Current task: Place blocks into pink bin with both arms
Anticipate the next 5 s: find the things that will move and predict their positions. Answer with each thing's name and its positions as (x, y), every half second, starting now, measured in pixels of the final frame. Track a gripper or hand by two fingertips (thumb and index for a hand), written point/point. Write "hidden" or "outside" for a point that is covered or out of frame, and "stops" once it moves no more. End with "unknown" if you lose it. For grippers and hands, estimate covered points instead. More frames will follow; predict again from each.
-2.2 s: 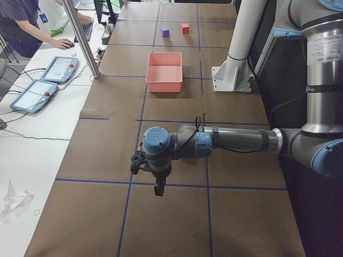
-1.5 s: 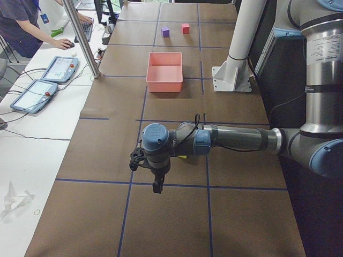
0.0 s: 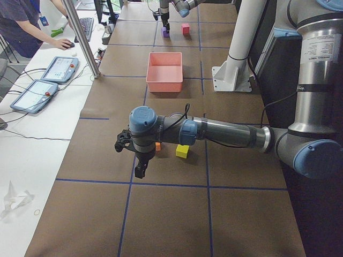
purple block: (165, 32) (164, 31) (162, 31) (161, 38) (160, 50) (164, 63) (168, 73) stops
orange block: (154, 144) (154, 144) (154, 144) (154, 144) (154, 144) (154, 144) (154, 144) (154, 144) (154, 144) (154, 141) (149, 127)
left gripper: (139, 178)/(141, 173) (139, 178)/(141, 173) (139, 177)/(141, 172) (138, 174)/(140, 170) (136, 170)/(139, 165) (139, 164)/(142, 158) (144, 158)/(146, 152) (148, 155)/(149, 148) (153, 151)/(153, 144) (156, 146)/(155, 138) (152, 132)/(151, 124)
right gripper: (168, 33)/(166, 29) (166, 33)/(165, 29) (165, 34)/(163, 29) (163, 41)/(162, 36) (159, 53)/(160, 48) (158, 56)/(159, 51) (157, 55)/(157, 51) (153, 46)/(154, 42) (150, 37)/(150, 33) (148, 29)/(148, 26) (152, 25)/(152, 22)

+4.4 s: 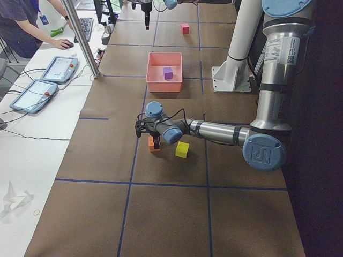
red block: (185, 28) (185, 28) (185, 28) (185, 28) (185, 28) (185, 28) (185, 28) (185, 28) (185, 28) (184, 29) (177, 32)
orange block: (154, 144) (150, 129) (145, 115) (141, 100) (150, 86) (158, 75) (157, 78) (155, 81) (154, 83) (154, 83) hidden
left gripper: (157, 149)/(155, 141) (153, 134)/(152, 127) (149, 120)/(148, 112) (145, 105)/(144, 98) (154, 86)/(154, 80) (162, 71)/(162, 66) (163, 70)/(163, 66) (163, 70)/(163, 66) (164, 70)/(164, 66) (165, 72)/(165, 68) (160, 85)/(161, 81)
right gripper: (147, 29)/(147, 26) (151, 26)/(151, 22) (155, 22)/(155, 19) (159, 18)/(158, 15) (167, 14)/(167, 11) (174, 12)/(174, 9) (179, 19)/(178, 15) (183, 25)/(183, 21) (187, 31)/(186, 26) (186, 31)/(185, 27) (178, 35)/(177, 30)
hand on the right: (71, 26)/(74, 30) (75, 25)/(79, 28) (80, 23)/(84, 25) (84, 22)/(89, 23) (84, 21)/(90, 22) (82, 21)/(88, 22) (76, 22)/(82, 22) (69, 22)/(75, 23) (64, 23)/(70, 23) (64, 23)/(70, 23) (63, 20)/(68, 20)

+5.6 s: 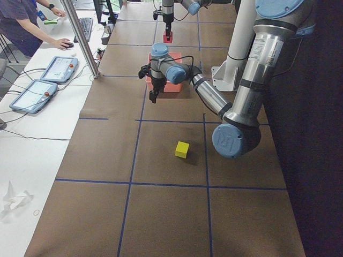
red block: (168, 37) (167, 55) (166, 63) (166, 64) (166, 64) (166, 64) (166, 64) hidden hidden (166, 64) (166, 64)
yellow block: (182, 150) (182, 150) (182, 150) (182, 150) (182, 150) (183, 149) (184, 144) (176, 118) (170, 87) (168, 63) (165, 74)
left gripper: (153, 103)/(154, 99) (163, 130)/(165, 126) (170, 147)/(172, 141) (174, 154)/(177, 147) (178, 155)/(180, 147) (181, 154)/(183, 146) (183, 150)/(185, 142) (175, 124)/(176, 115) (171, 93)/(171, 85) (170, 67)/(169, 59) (170, 71)/(169, 65)
right gripper: (168, 40)/(168, 35) (167, 50)/(167, 46) (167, 53)/(168, 50) (168, 53)/(168, 49) (168, 52)/(169, 49) (169, 52)/(169, 48) (169, 51)/(170, 48) (168, 44)/(168, 41) (166, 29)/(166, 26) (164, 11)/(163, 8) (169, 7)/(168, 4)
hand on the left: (68, 41)/(73, 44) (59, 38)/(62, 43) (54, 39)/(57, 43) (53, 39)/(57, 42) (54, 30)/(58, 34) (54, 23)/(57, 26) (49, 19)/(48, 23) outside outside outside outside
hand on the right: (61, 16)/(65, 16) (46, 6)/(50, 6) outside outside outside outside outside outside outside outside outside

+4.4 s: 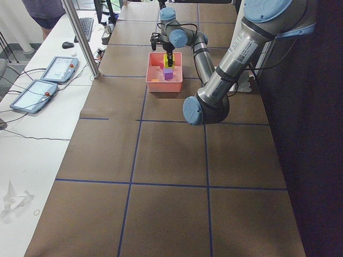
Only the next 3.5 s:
yellow block: (169, 60) (165, 72) (163, 79) hidden hidden hidden (163, 79) (163, 79)
left gripper: (170, 66)/(169, 58) (170, 70)/(169, 64) (164, 81)/(163, 76) (146, 105)/(143, 101) (144, 134)/(142, 130) (153, 166)/(153, 162) (160, 190)/(162, 186) (160, 190)/(163, 186)
right gripper: (163, 12)/(162, 9) (168, 7)/(167, 4) (171, 4)/(171, 2) outside outside outside outside outside
hand on the left: outside outside outside (30, 6)/(29, 11) (28, 8)/(28, 14) (23, 12)/(25, 18) (21, 13)/(24, 19) (22, 6)/(23, 11)
hand on the right: outside outside (53, 3)/(55, 5) (43, 4)/(46, 8) (38, 5)/(40, 10) (35, 6)/(37, 10) (34, 5)/(36, 10) (36, 4)/(38, 8)

